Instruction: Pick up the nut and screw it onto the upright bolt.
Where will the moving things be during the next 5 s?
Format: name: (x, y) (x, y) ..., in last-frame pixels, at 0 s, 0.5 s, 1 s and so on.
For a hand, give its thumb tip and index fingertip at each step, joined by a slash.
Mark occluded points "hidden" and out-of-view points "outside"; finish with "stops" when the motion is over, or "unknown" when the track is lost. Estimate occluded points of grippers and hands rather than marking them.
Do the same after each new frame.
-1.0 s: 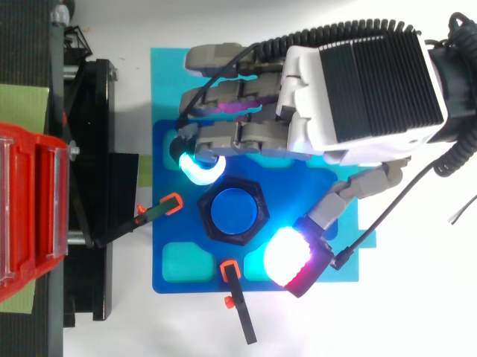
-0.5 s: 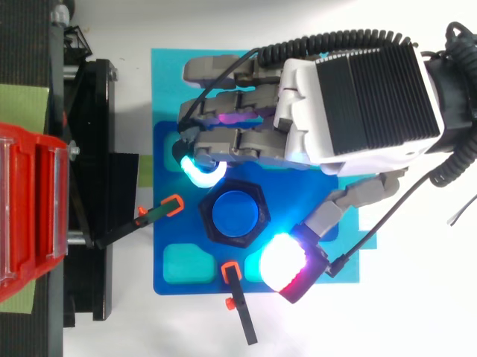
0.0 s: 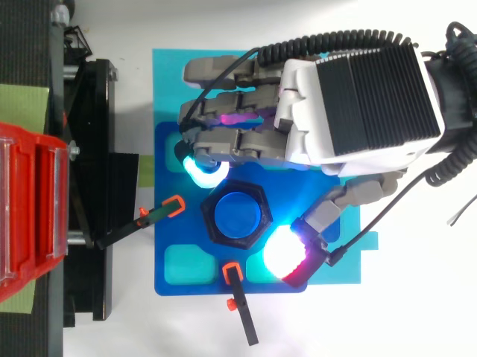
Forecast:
robot hand with glowing fingertips: (279, 249)/(208, 177) (277, 239)/(209, 174) (278, 244)/(197, 174) (282, 232)/(189, 166) (287, 235)/(175, 167) (335, 210)/(212, 124) outside outside outside outside outside

